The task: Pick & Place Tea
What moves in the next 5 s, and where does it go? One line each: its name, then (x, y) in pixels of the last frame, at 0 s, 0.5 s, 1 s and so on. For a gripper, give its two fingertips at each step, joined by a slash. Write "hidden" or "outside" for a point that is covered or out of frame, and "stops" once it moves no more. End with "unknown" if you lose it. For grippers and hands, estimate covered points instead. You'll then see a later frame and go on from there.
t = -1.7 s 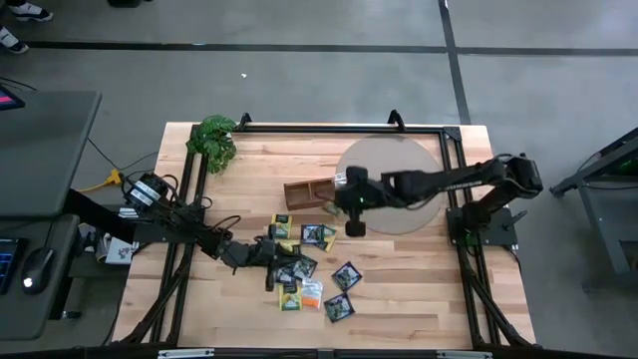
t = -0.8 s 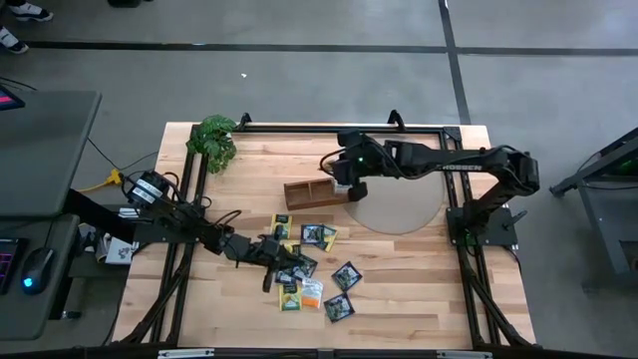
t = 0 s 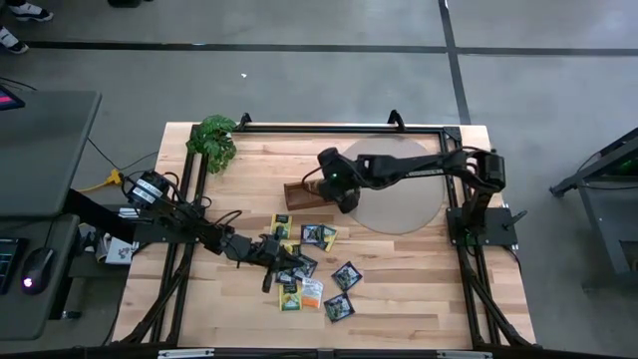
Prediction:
robot's left gripper: (304, 265)/(304, 266) (304, 265)/(304, 266) (304, 265)/(304, 266) (304, 265)/(304, 266) (304, 265)/(303, 266) (304, 265)/(303, 266) (304, 265)/(303, 266) (307, 255)/(307, 256) (298, 235)/(299, 236) (300, 240)/(300, 241) (304, 242)/(304, 242)
robot's right gripper: (322, 184)/(322, 184) (323, 187)/(323, 187) (327, 189)/(326, 187) (328, 190)/(325, 183) (326, 190)/(323, 181) (324, 205)/(322, 199) (327, 225)/(327, 224) (326, 235)/(326, 235) (320, 237)/(320, 237) stops

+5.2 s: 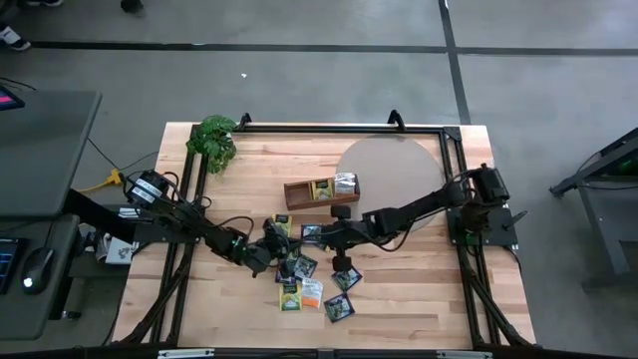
robot's right gripper: (321, 241)/(321, 241) (324, 238)/(324, 238) (325, 238)/(325, 238) (324, 238)/(324, 238) (330, 240)/(330, 240) (326, 238)/(328, 233) (319, 240)/(329, 232) (320, 239)/(332, 234) (313, 240)/(324, 236) (316, 240)/(321, 237) (319, 241)/(319, 241)

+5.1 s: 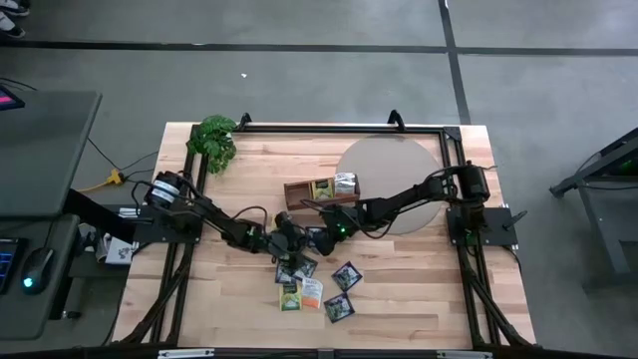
dark blue tea packet: (315, 235) (314, 232) (317, 220) hidden hidden hidden hidden hidden hidden hidden hidden
robot's left gripper: (310, 240)/(311, 240) (298, 234)/(299, 235) (292, 231)/(293, 232) (308, 233)/(308, 234) (325, 226)/(325, 227) (328, 229)/(328, 230) (325, 215)/(329, 228) (327, 215)/(331, 229) (328, 221)/(330, 228) stops
robot's right gripper: (319, 241)/(319, 241) (319, 237)/(319, 237) (324, 222)/(324, 222) (335, 224)/(335, 224) (336, 227)/(336, 227) (335, 228)/(335, 228) (335, 229)/(335, 229) (331, 231)/(331, 231) (330, 230)/(330, 230) (329, 230)/(329, 230) (329, 228)/(328, 222)

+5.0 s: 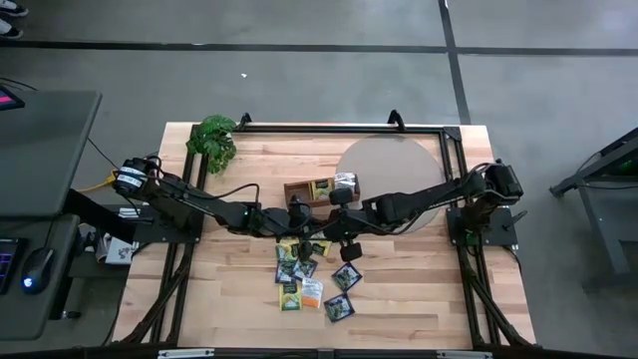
robot's left gripper: (329, 225)/(329, 225) (319, 212)/(319, 212) (300, 192)/(300, 192) (303, 175)/(303, 175) (304, 175)/(304, 175) (308, 176)/(308, 176) (305, 174)/(309, 179) (302, 165)/(308, 172) (304, 182)/(309, 191) (294, 217)/(299, 227) (294, 226)/(298, 235)
robot's right gripper: (329, 228)/(328, 222) (343, 216)/(342, 202) (339, 225)/(339, 209) (335, 227)/(334, 212) (335, 227)/(334, 212) (335, 227)/(335, 212) (336, 227)/(335, 212) (336, 231)/(335, 216) (333, 240)/(331, 225) (328, 248)/(326, 234) (328, 239)/(328, 238)

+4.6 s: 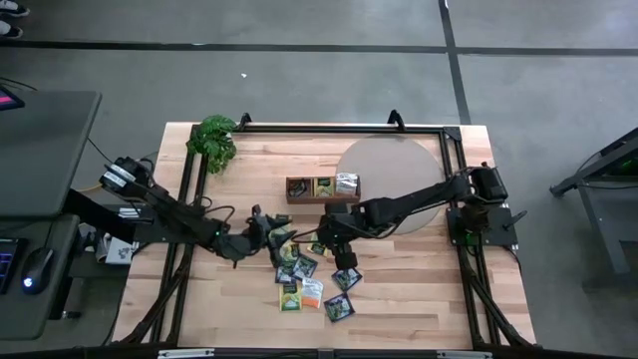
robot's left gripper: (293, 221)/(297, 230) (295, 228)/(299, 237) (305, 236)/(309, 245) (306, 237)/(310, 246) (306, 237)/(310, 246) (304, 236)/(308, 245) (298, 230)/(304, 237) (303, 229)/(309, 232) (293, 228)/(300, 231) (297, 226)/(303, 228) (299, 228)/(306, 230)
robot's right gripper: (327, 248)/(325, 236) (329, 239)/(329, 239) (328, 239)/(328, 239) (326, 238)/(326, 238) (328, 237)/(328, 237) (322, 234)/(322, 234) stops

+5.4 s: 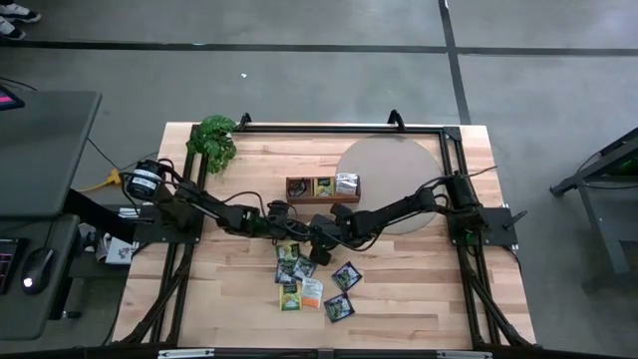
robot's left gripper: (302, 229)/(308, 230) (305, 231)/(309, 232) (307, 231)/(307, 231) (308, 235)/(308, 235) (301, 241)/(301, 241) (302, 243)/(302, 243) (304, 243)/(304, 243) (305, 243)/(305, 243) (307, 242)/(307, 242) stops
robot's right gripper: (319, 234)/(319, 234) (317, 229)/(317, 229) (317, 230)/(317, 230) (316, 237)/(316, 237) (320, 248)/(320, 243) (312, 244)/(309, 230) (311, 248)/(308, 234) (311, 246)/(308, 233) (312, 245)/(309, 234) (311, 240)/(311, 238) (314, 236)/(314, 236)

